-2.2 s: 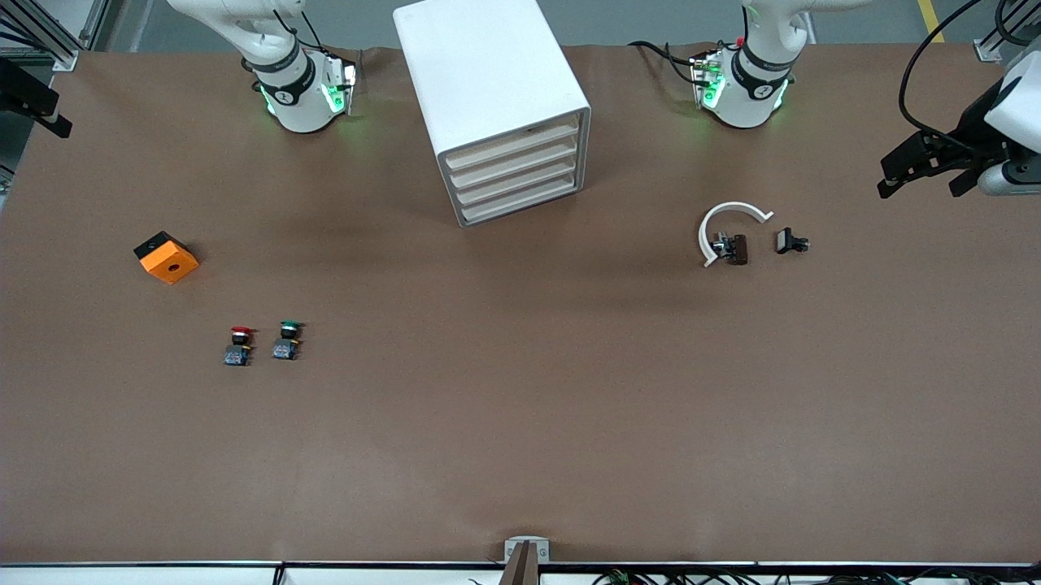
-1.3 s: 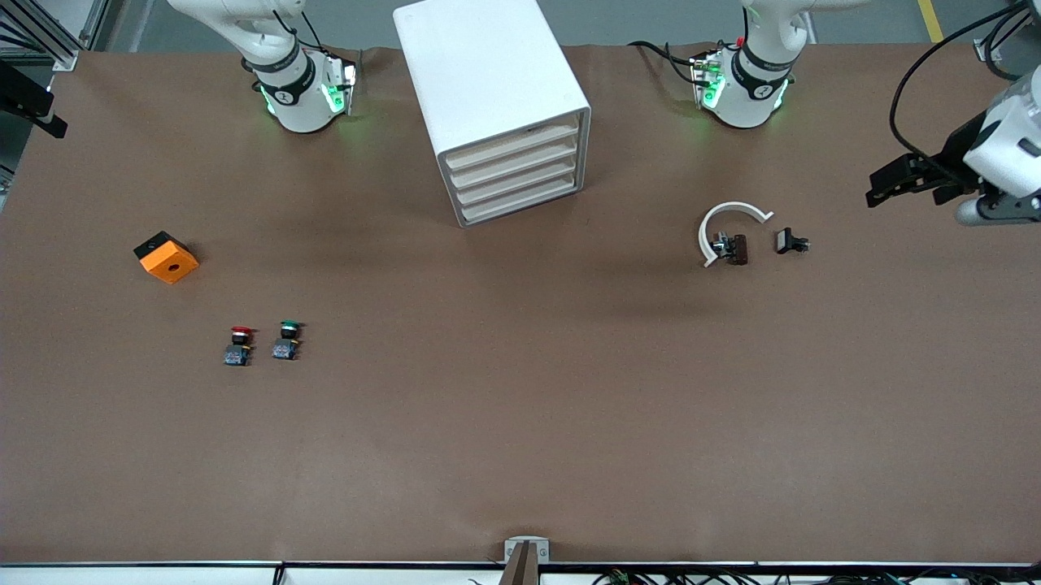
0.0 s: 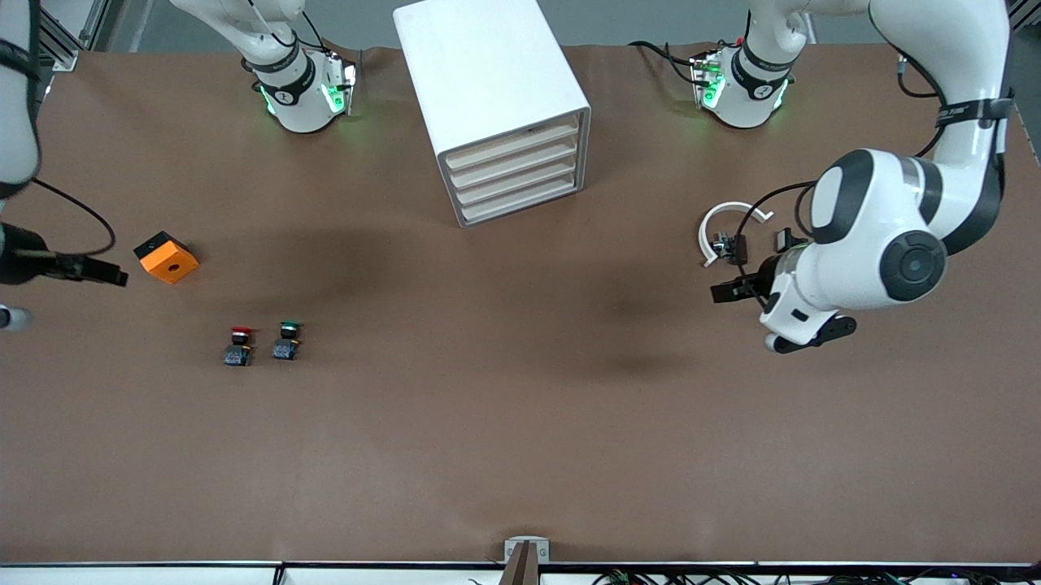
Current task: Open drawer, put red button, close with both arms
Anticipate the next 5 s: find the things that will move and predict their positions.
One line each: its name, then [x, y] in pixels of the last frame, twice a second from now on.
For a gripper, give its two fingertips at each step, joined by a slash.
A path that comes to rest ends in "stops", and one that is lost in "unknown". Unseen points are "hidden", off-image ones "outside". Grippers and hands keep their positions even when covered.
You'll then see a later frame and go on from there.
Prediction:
red push button: [239, 346] [239, 346] [239, 346] [239, 346] [239, 346] [240, 346] [241, 346] [237, 337] [258, 321] [318, 313] [332, 278]
robot's left gripper: [717, 291]/[764, 277] [669, 299]/[707, 268] [616, 284]/[642, 243] [586, 239]/[604, 197] [580, 215]/[589, 179] [566, 198]/[570, 171] [561, 185]/[563, 166] [557, 166]/[559, 150] [549, 152]/[550, 140] [549, 149]/[550, 145] [555, 169]/[556, 165]
robot's right gripper: [69, 274]/[123, 281] [139, 334]/[187, 342] [171, 362]/[215, 370] [201, 356]/[241, 363] [217, 354]/[257, 361] [218, 351]/[257, 358] [230, 354]/[247, 357] [230, 345]/[247, 349] [241, 324]/[258, 333] [310, 317]/[326, 329] [322, 280]/[339, 296]

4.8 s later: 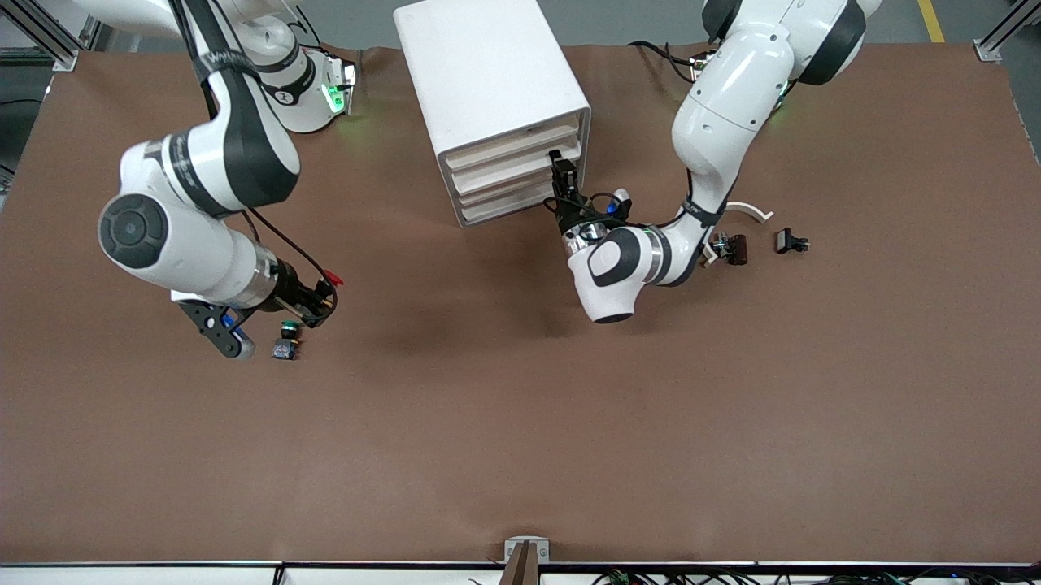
red push button: [324, 292] [341, 262] [395, 240] [466, 235] [516, 221] [549, 197] [553, 195] [555, 190] stops
white cabinet drawer: [504, 136] [514, 158] [521, 176] stops
robot's left gripper: [552, 155]/[553, 151] [563, 185]/[563, 182] [572, 199]/[572, 196] [575, 205]/[576, 200] [578, 218]/[583, 197] [580, 236]/[593, 205] [595, 261]/[619, 223] [608, 290]/[637, 253] [622, 299]/[657, 266] [633, 310]/[671, 282] [628, 328]/[667, 302]
robot's right gripper: [311, 295]/[326, 311] [325, 257]/[342, 274] [389, 247]/[405, 264] [450, 244]/[462, 263] [500, 224]/[512, 241] [536, 199]/[548, 214] [537, 199]/[550, 213] [539, 190]/[552, 204] [544, 184]/[556, 198] [548, 185]/[560, 199] [544, 179]/[566, 203]

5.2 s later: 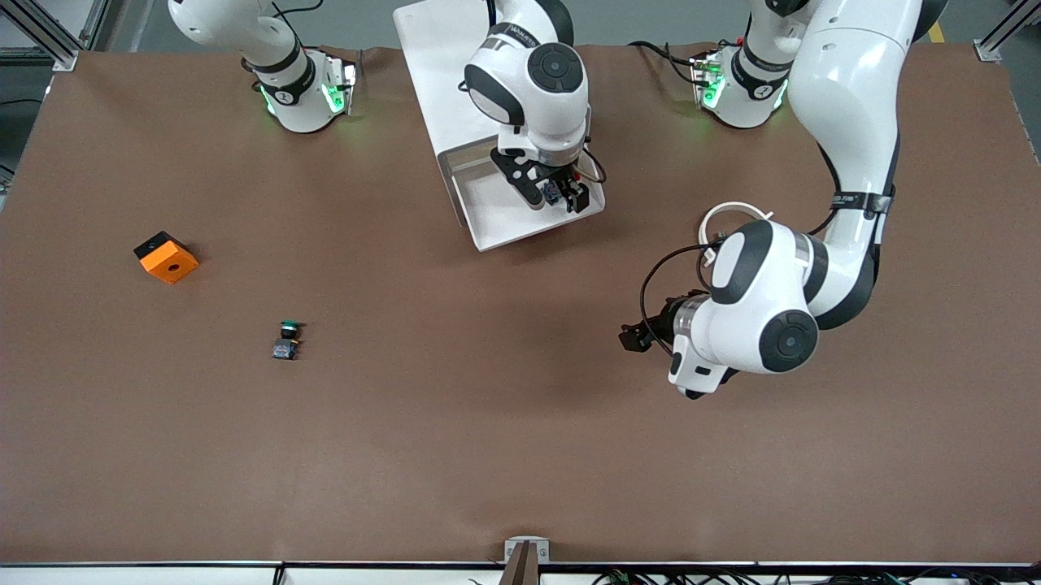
white cabinet drawer: [524, 184] [524, 184] [524, 184] [524, 184] [524, 184] [524, 184] [524, 183] [522, 178] [517, 168] [511, 155] [507, 144]
robot's left gripper: [625, 330]/[666, 305] [599, 330]/[643, 309] [584, 318]/[629, 301] [571, 303]/[617, 288] [560, 293]/[606, 282] [540, 266]/[585, 259] [534, 249]/[578, 244] [525, 237]/[570, 234] [521, 228]/[565, 226] [514, 215]/[556, 209] [505, 201]/[546, 188]
robot's right gripper: [542, 176]/[570, 207] [492, 201]/[527, 234] [318, 229]/[370, 253] [129, 222]/[193, 223] [26, 196]/[92, 195] [13, 195]/[81, 194] outside/[69, 183] outside/[56, 179] outside/[59, 169] outside/[59, 170] outside/[59, 161]

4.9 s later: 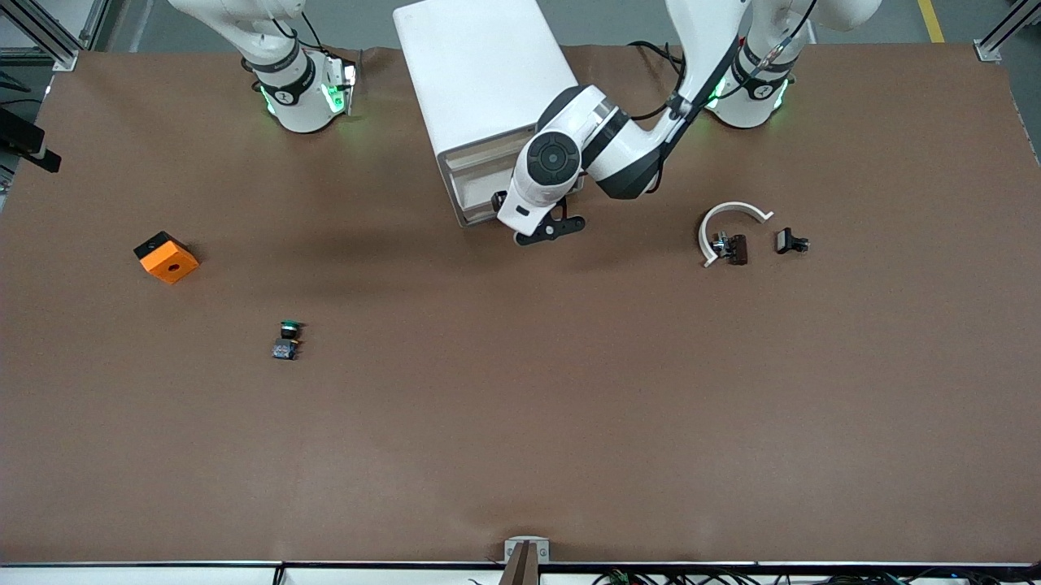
robot's left gripper: [507, 203]/[548, 192] [499, 193]/[539, 179] [498, 182]/[538, 167] [497, 184]/[538, 170] [522, 237]/[563, 218] [560, 267]/[603, 249] [630, 271]/[676, 274] [743, 268]/[787, 283] [840, 230]/[888, 251] [840, 219]/[895, 233] [846, 219]/[906, 227]
robot's right gripper: outside/[57, 166] [3, 143]/[72, 142] [6, 141]/[74, 140] [6, 143]/[75, 142] [1, 144]/[70, 143] outside/[68, 143] outside/[58, 141] outside/[61, 139] stops

